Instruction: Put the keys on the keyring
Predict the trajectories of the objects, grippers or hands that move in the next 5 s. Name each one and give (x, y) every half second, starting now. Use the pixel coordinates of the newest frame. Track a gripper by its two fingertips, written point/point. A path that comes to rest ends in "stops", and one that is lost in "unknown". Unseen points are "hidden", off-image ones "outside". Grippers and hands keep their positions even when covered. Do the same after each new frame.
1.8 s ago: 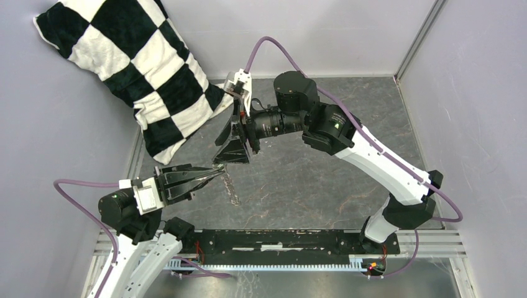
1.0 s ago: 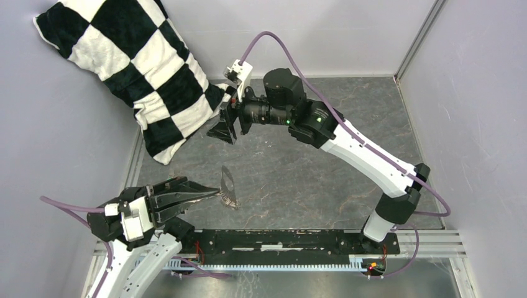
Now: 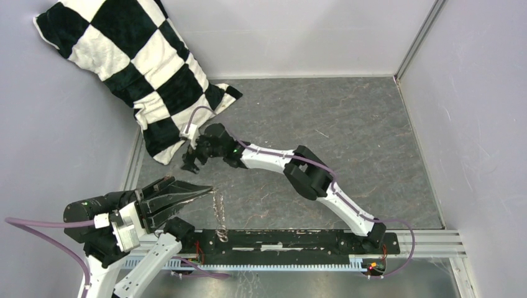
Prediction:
metal keyring plate with small rings: (219, 213) (228, 190) (244, 195) (253, 198) (249, 198) stops
key with green tag: hidden hidden hidden hidden hidden (167, 180) (167, 182) (181, 176) (194, 170) hidden hidden
robot's left gripper: (213, 187)/(213, 187) (223, 166)/(223, 166) (250, 177)/(250, 177) (257, 182)/(257, 182) (252, 179)/(252, 180) (192, 137)/(197, 150) (150, 193)/(159, 202) (164, 179)/(166, 181) (190, 170)/(191, 172) (184, 163)/(188, 170) (186, 163)/(188, 169)
robot's right gripper: (182, 166)/(188, 147) (209, 179)/(215, 160) (280, 138)/(300, 127) (288, 153)/(307, 141) (282, 160)/(298, 147) (279, 166)/(294, 152) (272, 166)/(287, 149) (271, 166)/(286, 149) (278, 168)/(294, 151) (282, 171)/(298, 154) (283, 171)/(299, 154)

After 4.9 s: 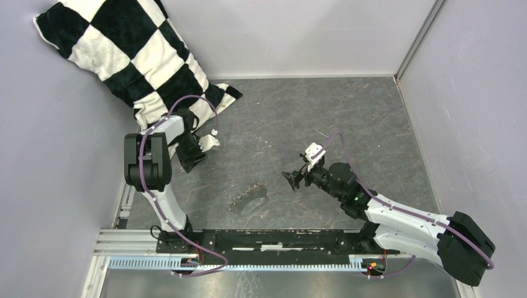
metal keyring plate with small rings: (248, 198) (248, 198) (248, 198) (248, 198) (248, 198) (248, 198) (249, 198) (250, 194) (248, 182) (242, 180) (233, 181)
key with green tag: hidden (221, 162) (246, 160) (272, 158) (294, 156) (294, 156) (294, 156) (294, 156) hidden hidden (294, 156)
robot's left gripper: (185, 163)/(189, 171) (214, 166)/(214, 166) (277, 148)/(279, 155) (247, 124)/(256, 139) (220, 109)/(234, 124) (216, 107)/(231, 122) (217, 108)/(231, 122) (217, 104)/(232, 120) (222, 123)/(229, 152) (227, 152)/(228, 173) (226, 164)/(226, 182)
robot's right gripper: (283, 172)/(299, 155) (284, 170)/(301, 153) (289, 175)/(306, 159) (272, 191)/(286, 179) (260, 180)/(269, 173) (261, 186)/(266, 181) (262, 184)/(265, 182) (262, 181)/(262, 181) (242, 155)/(242, 155) (241, 162)/(241, 162) (232, 171)/(232, 171)

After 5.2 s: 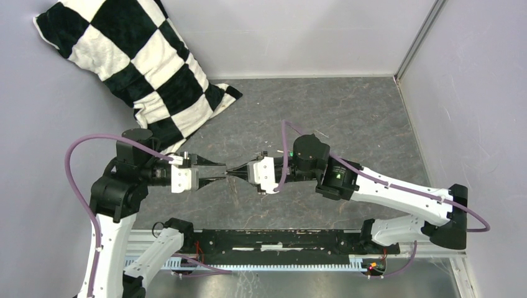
metal keyring plate with small rings: (230, 183) (231, 191) (238, 196) (228, 184) (236, 198) (232, 188) (235, 188) (238, 190) (237, 187) (240, 189) (235, 184)
robot's left gripper: (226, 165)/(226, 175) (225, 173)/(225, 173) (228, 175)/(228, 175) (228, 178)/(228, 178) (228, 179)/(228, 179) (228, 176)/(228, 182) (227, 171)/(228, 176) (228, 168)/(229, 171) (228, 171)/(228, 171) (230, 176)/(230, 176) (228, 182)/(228, 182)
robot's right gripper: (227, 172)/(227, 172) (227, 180)/(226, 163) (252, 182)/(254, 166) (245, 179)/(246, 171) (233, 184)/(233, 176) (230, 178)/(230, 178) (231, 171)/(231, 171) (231, 172)/(231, 172) (230, 172)/(230, 167) (263, 142)/(270, 122) (282, 136)/(292, 127)

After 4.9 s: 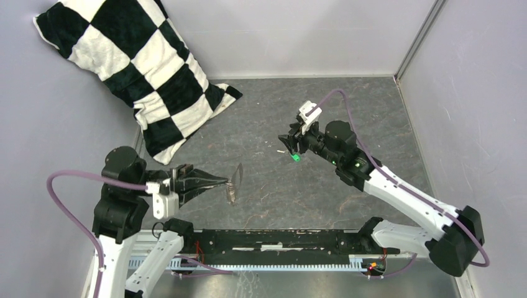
metal keyring plate with small rings: (235, 184) (237, 184) (238, 182) (236, 181) (235, 184) (236, 181) (234, 199) (238, 201) (239, 202) (244, 197) (244, 193)
key with green tag: (294, 156) (294, 156) (294, 156) (294, 156) (294, 156) (294, 156) (289, 157) (270, 174) (266, 180) (258, 191) (253, 196)
robot's left gripper: (228, 180)/(228, 180) (230, 179)/(230, 179) (230, 179)/(230, 179) (230, 179)/(230, 179) (230, 178)/(230, 178) (229, 178)/(229, 178) (229, 177)/(229, 177) (234, 183)/(234, 183) (235, 188)/(235, 188) stops
robot's right gripper: (279, 136)/(290, 125) (287, 147)/(295, 141) (290, 150)/(296, 143) (293, 155)/(296, 151) (291, 152)/(293, 149) (291, 152)/(292, 151) (287, 151)/(287, 151) (271, 171)/(271, 171) (265, 177)/(265, 177) (261, 187)/(261, 187) (255, 197)/(255, 197)

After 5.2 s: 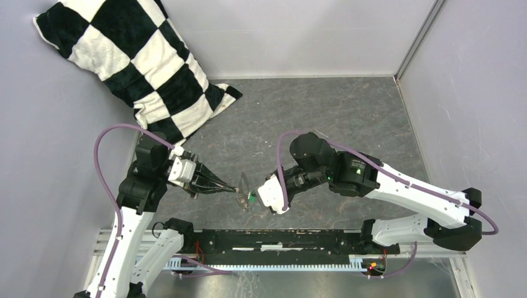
metal keyring plate with small rings: (244, 193) (244, 198) (245, 200) (244, 201) (242, 203) (243, 202) (245, 204) (245, 207) (244, 211) (242, 210) (242, 205)
key with green tag: (251, 197) (248, 199) (246, 200) (246, 201) (246, 201) (246, 198) (243, 196) (240, 195) (239, 195) (231, 209) (231, 213)
robot's right gripper: (252, 194)/(252, 194) (246, 195)/(246, 195) (247, 198)/(247, 198) (247, 198)/(247, 198) (248, 198)/(248, 198) (246, 195)/(246, 195) (242, 191)/(242, 191) (237, 186)/(237, 186) (232, 187)/(231, 181) (252, 165)/(256, 142) (261, 189)/(265, 166)

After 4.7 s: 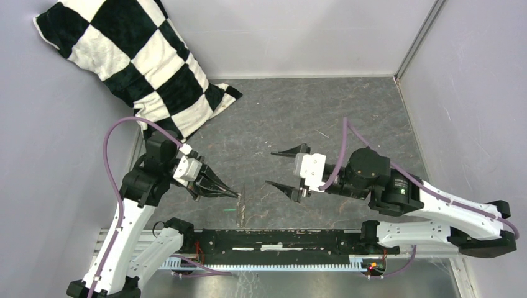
metal keyring plate with small rings: (241, 207) (243, 204) (241, 197) (237, 186) (236, 169) (235, 171) (234, 173) (233, 173) (233, 174) (235, 174) (239, 188)
key with green tag: (231, 209) (232, 216) (232, 218) (232, 218) (232, 217) (232, 217) (233, 216) (233, 216) (234, 214) (255, 211) hidden
robot's left gripper: (238, 195)/(238, 195) (237, 195)/(237, 195) (237, 181)/(237, 181) (230, 169)/(230, 169) (228, 161)/(228, 161) (228, 162)/(228, 162) (228, 162)/(228, 162) (228, 163)/(228, 163) (227, 163)/(227, 163) (228, 163)/(228, 163) (237, 188)/(237, 188)
robot's right gripper: (264, 178)/(269, 153) (271, 187)/(277, 165) (266, 210)/(272, 192) (229, 214)/(233, 195) (223, 217)/(226, 202) (228, 214)/(230, 204) (229, 210)/(231, 203) (228, 207)/(230, 203) (229, 205)/(229, 205) (251, 204)/(251, 204) (270, 189)/(270, 189)

